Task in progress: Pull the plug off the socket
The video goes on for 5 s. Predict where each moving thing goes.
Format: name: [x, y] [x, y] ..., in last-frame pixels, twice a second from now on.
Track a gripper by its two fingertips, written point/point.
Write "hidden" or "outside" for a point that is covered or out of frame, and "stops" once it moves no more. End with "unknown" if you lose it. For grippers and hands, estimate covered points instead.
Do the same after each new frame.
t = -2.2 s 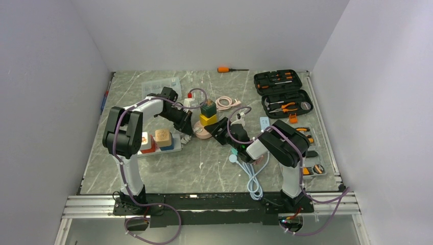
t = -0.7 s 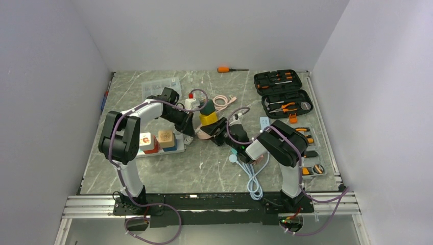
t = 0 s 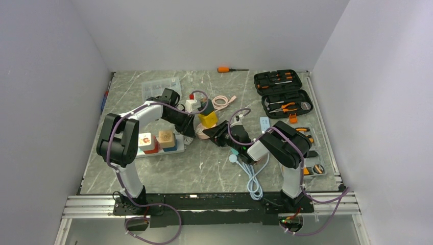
dark green cube adapter: [206, 107] [204, 106] [203, 106] [202, 106] [200, 105] [199, 105] [197, 107] [196, 109] [202, 110] [200, 113] [198, 117]
round pink socket with cord: [206, 131] [208, 130] [207, 130] [206, 129] [205, 129] [205, 129] [204, 129] [205, 129] [210, 128] [212, 130] [215, 129]
long white power strip: [150, 148] [150, 148] [150, 148] [150, 148] [148, 149] [146, 151] [143, 152] [142, 153] [138, 155] [135, 158] [135, 158]
red cube adapter: [151, 148] [151, 148] [151, 148] [151, 148] [150, 152] [150, 156] [149, 160] [146, 161] [144, 162] stops
blue cube adapter: [169, 145] [169, 145] [169, 145] [169, 145] [169, 147] [169, 150] [167, 152] [164, 153] [161, 153] stops
white cube adapter: [147, 141] [147, 141] [147, 141] [147, 142] [150, 154] [152, 166] [154, 174] [152, 175] stops
tan cube adapter: [166, 139] [166, 139] [166, 139] [166, 139] [169, 149] [171, 159] [172, 166] [170, 166] stops
robot's left gripper: [195, 135]/[197, 137] [196, 136]/[202, 143] [195, 135]/[196, 137] [194, 135]/[195, 136] [191, 131]/[191, 132] [188, 132]/[189, 133] [188, 132]/[189, 133] [183, 128]/[183, 129] [182, 131]/[183, 132] [179, 126]/[186, 133] [171, 99]/[180, 111]
robot's right gripper: [203, 131]/[205, 134] [202, 130]/[205, 133] [202, 130]/[205, 133] [202, 130]/[205, 132] [200, 127]/[203, 129] [199, 129]/[202, 132] [199, 130]/[202, 133] [207, 132]/[210, 134] [208, 131]/[211, 134] [210, 134]/[214, 136] [216, 134]/[220, 135]

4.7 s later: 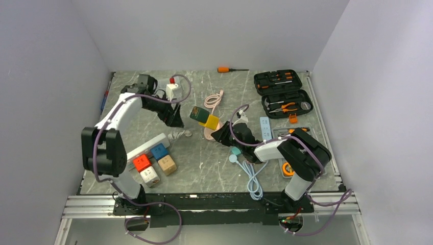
dark green cube adapter: [200, 115] [198, 118] [193, 124] [190, 130] [189, 135] [189, 140] [188, 140] [187, 140] [187, 139] [187, 137] [183, 135]
yellow cube adapter: [212, 122] [212, 122] [208, 124] [205, 127] [205, 131] [204, 136] [203, 136] [202, 135] [202, 133] [201, 129] [198, 128]
robot's left gripper: [177, 117]/[184, 126] [173, 103]/[182, 113] [175, 94]/[186, 107] [192, 127]/[200, 131] [200, 136]/[206, 138] [200, 140]/[205, 141] [200, 139]/[205, 142] [197, 139]/[202, 144] [197, 138]/[203, 145] [198, 132]/[202, 134] [198, 131]/[201, 131]
robot's right gripper: [212, 134]/[216, 135] [216, 133]/[221, 133] [216, 131]/[221, 129] [215, 135]/[220, 133] [215, 135]/[220, 133] [214, 138]/[219, 135] [206, 150]/[217, 143] [209, 146]/[214, 143] [208, 145]/[213, 142] [210, 134]/[215, 131] [208, 135]/[214, 131]

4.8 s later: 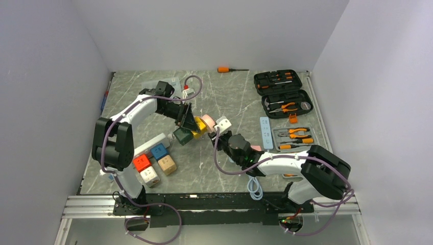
dark green cube adapter: [183, 135] [183, 136] [183, 136] [183, 136] [184, 139] [185, 141] [184, 140] [183, 140] [182, 143] [183, 146] [188, 151]
yellow cube adapter: [198, 127] [198, 129] [198, 131] [198, 133] [199, 133] [200, 133] [199, 133] [199, 134] [198, 138] [198, 141] [202, 145]
round pink socket with cord: [209, 125] [209, 126] [209, 128] [209, 129] [209, 130] [210, 130] [209, 129] [213, 126] [226, 119] [236, 118] [238, 131]
robot's left gripper: [198, 131]/[201, 131] [197, 128]/[201, 129] [195, 130]/[199, 133] [196, 131]/[200, 133] [197, 132]/[202, 135] [197, 142]/[203, 142] [199, 139]/[202, 139] [198, 136]/[202, 137] [197, 137]/[202, 138] [196, 144]/[201, 145] [200, 147]/[206, 147]
robot's right gripper: [208, 133]/[213, 129] [205, 135]/[213, 130] [203, 140]/[217, 128] [200, 142]/[210, 133] [208, 137]/[212, 134] [207, 138]/[212, 135] [206, 139]/[211, 135] [206, 134]/[210, 131] [213, 126]/[218, 124] [230, 119]/[236, 119] [237, 133]/[254, 137]

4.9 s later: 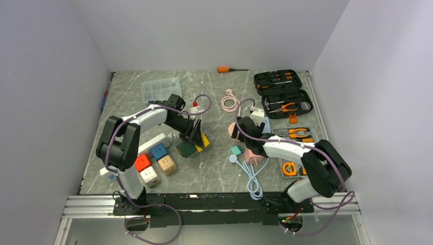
dark green cube adapter: [186, 148] [193, 160] [198, 170] [198, 170] [200, 170] [208, 169] [214, 166] [214, 160] [212, 167] hidden hidden
yellow cube adapter: [201, 142] [206, 153] [210, 162] hidden hidden hidden [229, 165] [228, 169] [216, 176] [213, 174] [215, 167]
robot's left gripper: [199, 146]/[204, 147] [206, 151]/[215, 150] [193, 125]/[201, 122] [155, 114]/[166, 113] [143, 134]/[157, 140] [144, 137]/[158, 142] [144, 137]/[158, 142] [145, 137]/[158, 144] [146, 138]/[159, 145] stops
robot's right gripper: [236, 131]/[251, 134] [238, 128]/[255, 133] [230, 130]/[248, 133] [196, 151]/[214, 143] [188, 168]/[200, 154] [201, 173]/[215, 158] [212, 162]/[228, 150] [218, 170]/[232, 161] [207, 178]/[222, 168] [209, 176]/[227, 166] [209, 169]/[227, 161]

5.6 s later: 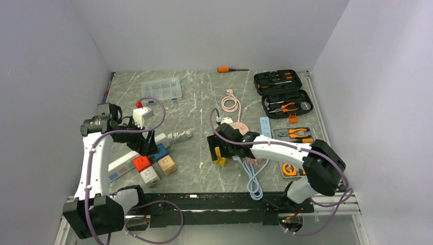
dark green cube adapter: [216, 145] hidden hidden hidden hidden hidden [205, 147] [194, 146] stops
yellow cube adapter: [220, 157] [216, 158] [213, 160] [210, 161] [212, 161] [214, 160] [213, 159] [205, 158] stops
robot's left gripper: [147, 142]/[159, 151] [147, 142]/[159, 152] [146, 142]/[159, 152] [145, 141]/[158, 151] [145, 141]/[158, 151] [147, 138]/[160, 150] [165, 136]/[170, 158] [181, 143]/[176, 161] [195, 140]/[187, 154] [197, 141]/[188, 154] [200, 143]/[191, 154]
robot's right gripper: [213, 155]/[231, 150] [210, 153]/[229, 150] [203, 161]/[217, 154] [204, 161]/[222, 153] [207, 160]/[222, 153] [208, 161]/[220, 156] [208, 156]/[218, 150] [200, 162]/[207, 154] stops

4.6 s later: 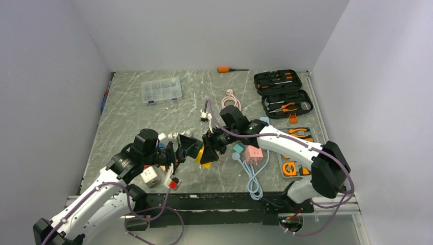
dark green cube adapter: [193, 147] [193, 146] [195, 144] [197, 141] [181, 138] [180, 133] [187, 136] [196, 139] [207, 139] [211, 138] [215, 136]
yellow cube adapter: [204, 158] [204, 158] [206, 156] [208, 153] [219, 162] [226, 158] [227, 149] [230, 144] stops
robot's left gripper: [197, 141]/[188, 154] [201, 143]/[194, 153] [201, 140]/[195, 150] [203, 137]/[197, 146] [187, 127]/[181, 136] [182, 128]/[176, 138] [190, 132]/[185, 143] [198, 136]/[192, 148] [211, 128]/[208, 140] [213, 129]/[213, 141] [221, 123]/[225, 139]
robot's right gripper: [201, 161]/[206, 154] [201, 162]/[205, 155] [201, 159]/[206, 152] [204, 158]/[210, 150] [214, 165]/[221, 158] [221, 158]/[231, 153] [220, 145]/[231, 142] [221, 144]/[239, 140] [236, 122]/[256, 123] [244, 123]/[264, 126] [245, 124]/[265, 128]

